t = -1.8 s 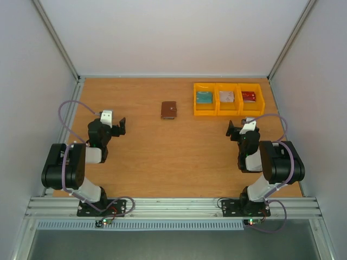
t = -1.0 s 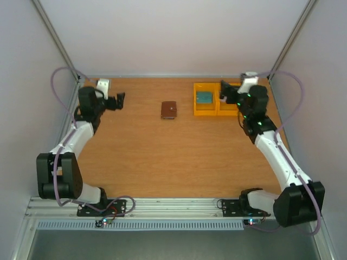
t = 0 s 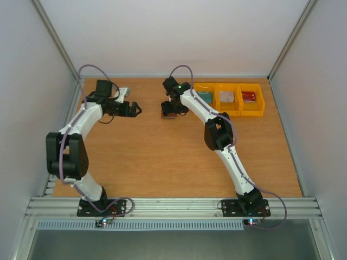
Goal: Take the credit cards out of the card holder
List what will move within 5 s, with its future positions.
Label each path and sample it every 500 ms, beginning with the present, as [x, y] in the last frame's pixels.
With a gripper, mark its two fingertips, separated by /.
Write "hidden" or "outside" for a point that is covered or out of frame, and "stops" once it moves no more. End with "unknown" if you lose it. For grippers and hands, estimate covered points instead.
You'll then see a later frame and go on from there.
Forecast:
brown leather card holder: [169, 110] [165, 110] [161, 110] [160, 108] [160, 107] [163, 102] [176, 88] [168, 101] [156, 108] [146, 104] [145, 107]
robot's left gripper: [125, 110]/[141, 111] [141, 106]/[151, 105] [153, 112]/[161, 109] [156, 113]/[161, 109] [156, 112]/[162, 108] [147, 105]/[155, 103] [136, 97]/[144, 105] [149, 108]/[153, 128] [155, 113]/[155, 114] [143, 107]/[144, 108] [143, 111]/[145, 113]
robot's right gripper: [167, 117]/[179, 110] [166, 116]/[176, 112] [164, 114]/[168, 113] [165, 110]/[168, 109] [164, 108]/[164, 107] [168, 104]/[168, 104] [184, 93]/[184, 92] [179, 108]/[180, 107] [169, 112]/[169, 111] [174, 102]/[183, 92] [148, 108]/[156, 98]

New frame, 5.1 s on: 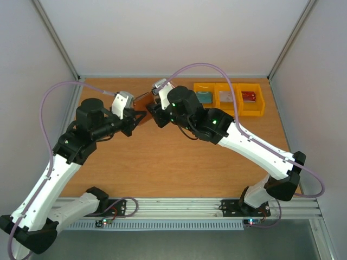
brown leather card holder: [145, 108] [144, 108] [145, 110] [147, 111] [152, 116] [158, 121] [162, 130] [162, 134] [163, 137] [163, 140] [163, 136]
robot's left gripper: [143, 112]/[145, 113] [142, 112]/[144, 113] [144, 112]/[145, 113] [145, 114]/[147, 116] [151, 121]/[152, 122] [156, 124]/[157, 125] [160, 134]/[160, 136] [161, 136]/[161, 138] [161, 141]/[161, 143] [161, 144]/[161, 147] [163, 139]/[162, 141]
robot's right gripper: [149, 107]/[156, 99] [147, 110]/[155, 100] [151, 108]/[154, 105] [194, 98]/[195, 97] [169, 130]/[177, 107] [169, 120]/[171, 110] [179, 132]/[178, 126] [179, 134]/[178, 127] [174, 142]/[172, 131] [166, 146]/[165, 137] [163, 139]/[163, 139]

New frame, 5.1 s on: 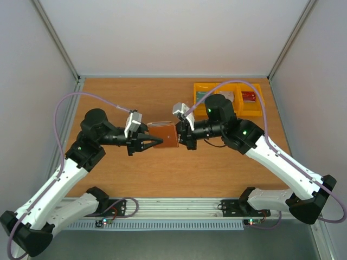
brown leather card holder: [163, 135] [176, 107] [171, 107] [176, 128] [175, 131] [173, 127] [173, 124] [176, 125] [173, 134] [174, 147] [174, 150]
robot's left gripper: [163, 136]/[162, 140] [152, 115]/[163, 133] [151, 116]/[163, 133] [151, 124]/[160, 143] [151, 127]/[158, 150] [155, 118]/[163, 143] [166, 126]/[169, 144] [167, 128]/[168, 130] [162, 131]/[162, 131] [166, 149]/[166, 149] [166, 149]/[166, 149]
robot's right gripper: [164, 137]/[164, 137] [180, 114]/[180, 114] [175, 118]/[175, 118] [175, 133]/[175, 133] [175, 138]/[175, 138] [173, 134]/[173, 133] [171, 127]/[171, 127] [172, 129]/[172, 129] [195, 153]/[200, 130] [179, 120]/[193, 100] [176, 137]/[186, 119]

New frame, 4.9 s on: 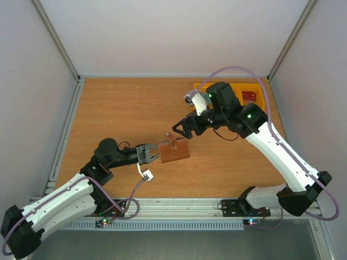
brown leather card holder: [174, 150] [175, 150] [174, 146] [173, 142] [172, 143] [173, 143] [172, 142] [173, 141] [174, 144] stops
robot's left gripper: [166, 150]/[166, 150] [167, 149]/[166, 149] [165, 144]/[165, 144] stops
robot's right gripper: [175, 132]/[185, 114] [181, 142]/[188, 124] [187, 157]/[186, 146] [187, 150]/[189, 137] [178, 143]/[183, 128] [178, 143]/[180, 130] [180, 151]/[181, 141] [180, 156]/[182, 142] [180, 160]/[181, 146] [182, 155]/[186, 149] [182, 148]/[190, 141]

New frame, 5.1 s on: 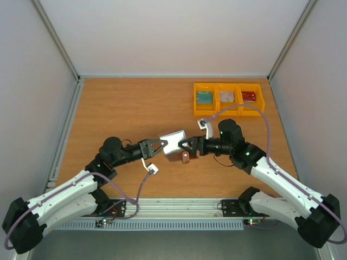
brown leather card holder: [175, 146] [178, 148] [190, 156] [187, 172] [178, 169] [167, 157] [161, 154] [161, 153] [162, 151] [162, 149] [164, 147]
robot's left gripper: [167, 142]/[167, 142] [167, 141]/[166, 141] [154, 132]/[152, 155] [164, 155]/[163, 172] [164, 164]/[164, 166] [151, 151]/[151, 151] [152, 154]/[153, 154] [152, 155]/[153, 155] [153, 153]/[154, 153] [153, 152]/[155, 153] [153, 150]/[155, 151]
robot's right gripper: [179, 148]/[187, 140] [179, 146]/[179, 144] [190, 149]/[190, 147] [179, 165]/[178, 163] [175, 167]/[172, 161] [175, 127]/[182, 112] [152, 153]/[163, 144] [151, 152]/[157, 148] [156, 148]/[156, 147] [157, 146]/[157, 146] [159, 147]/[159, 147]

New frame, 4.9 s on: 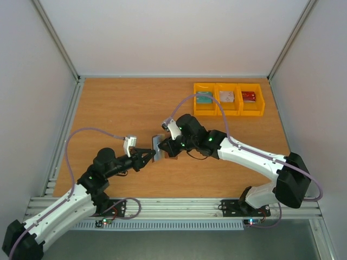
robot's right gripper: [159, 147]/[159, 147] [160, 149]/[160, 149] [175, 142]/[176, 142] [173, 146]/[178, 139] [162, 148]/[165, 141] [149, 153]/[152, 149] [163, 145]/[166, 141] [153, 158]/[159, 146] [158, 157]/[164, 145] [169, 146]/[170, 145] [162, 158]/[167, 145]

